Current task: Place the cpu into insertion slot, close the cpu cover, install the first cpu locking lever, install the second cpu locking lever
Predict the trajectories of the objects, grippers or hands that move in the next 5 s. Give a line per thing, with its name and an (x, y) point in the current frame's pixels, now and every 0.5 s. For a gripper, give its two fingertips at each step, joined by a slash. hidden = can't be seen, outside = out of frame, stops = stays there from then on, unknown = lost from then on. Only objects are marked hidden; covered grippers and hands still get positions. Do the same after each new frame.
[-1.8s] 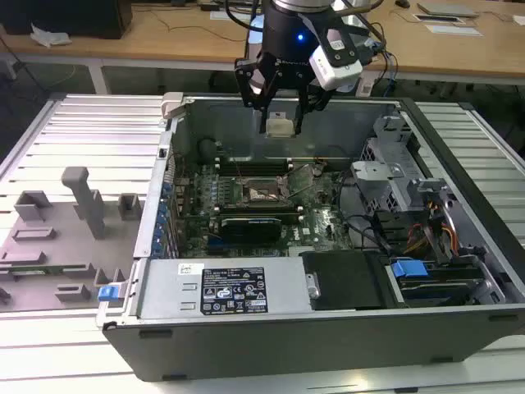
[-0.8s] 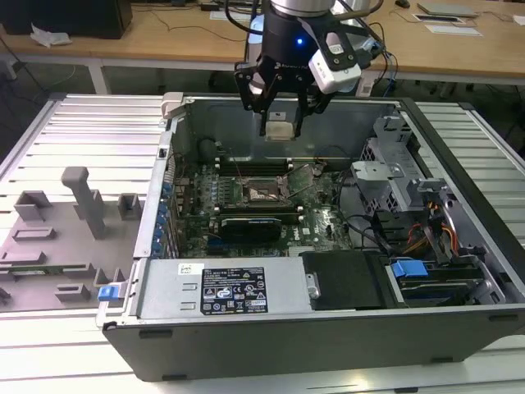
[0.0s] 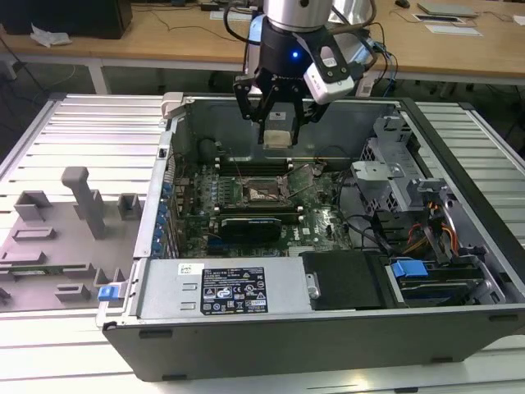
silver CPU chip: (277, 140) (276, 144) (275, 147) (273, 151) (272, 154) (271, 155) stops
gripper: (291, 142)/(263, 141) (290, 147)/(262, 146) (288, 151)/(261, 150) (286, 152)/(260, 152) (284, 156)/(258, 155) (284, 158)/(258, 155) (284, 159)/(259, 155) (284, 161)/(259, 155) stops

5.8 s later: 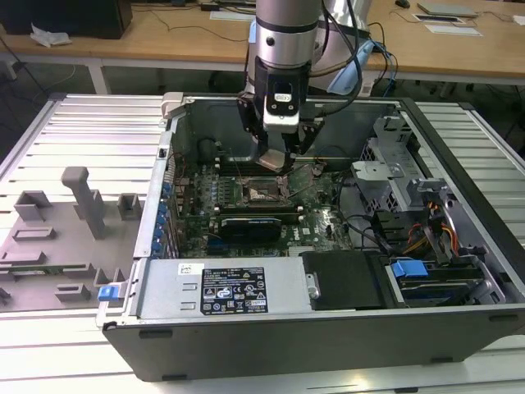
silver CPU chip: (272, 161) (272, 162) (272, 163) (272, 164) (272, 165) (273, 166) (274, 168) (275, 170) (275, 171) stops
gripper: (287, 166)/(265, 156) (286, 168)/(265, 157) (285, 170)/(266, 157) (284, 172)/(267, 158) (283, 174)/(269, 159) (283, 175)/(271, 160) (286, 176)/(273, 161) (284, 179)/(275, 163) (283, 182)/(276, 165) stops

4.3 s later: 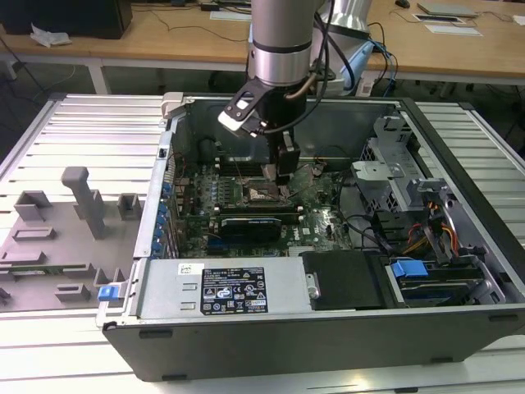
silver CPU chip: (276, 172) (277, 173) (277, 174) (277, 174) (275, 176) (269, 179) (266, 182) (264, 185) stops
gripper: (282, 183)/(276, 166) (281, 184)/(277, 167) (283, 184)/(279, 167) (282, 185)/(279, 169) (278, 184)/(275, 168) (271, 189)/(268, 173) (269, 191)/(267, 174) (266, 194)/(264, 178) (266, 197)/(263, 181) stops

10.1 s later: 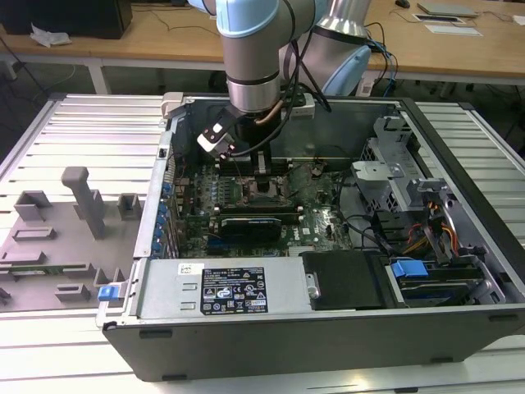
gripper: (264, 188)/(264, 188) (265, 188)/(265, 188) (266, 189)/(266, 188) (265, 189)/(265, 188) (266, 184)/(265, 183) (266, 179)/(266, 179) (261, 180)/(261, 179) (258, 180)/(258, 180) (265, 180)/(265, 180) (267, 179)/(267, 179) (267, 173)/(267, 173)

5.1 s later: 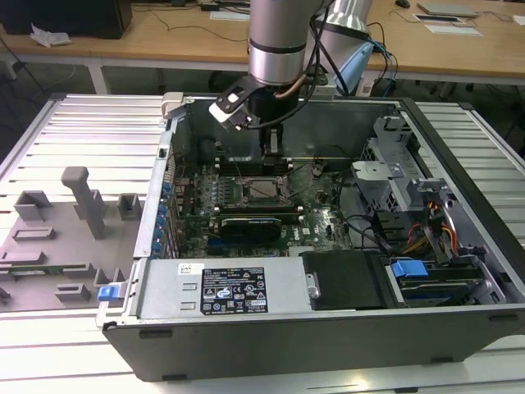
gripper: (267, 173)/(267, 172) (268, 172)/(268, 172) (268, 172)/(268, 172) (268, 172)/(268, 172) (271, 172)/(270, 172) (281, 172)/(281, 172) (291, 172)/(291, 172) (296, 171)/(296, 170) (297, 170)/(297, 170) (301, 170)/(301, 170) (306, 170)/(306, 170)

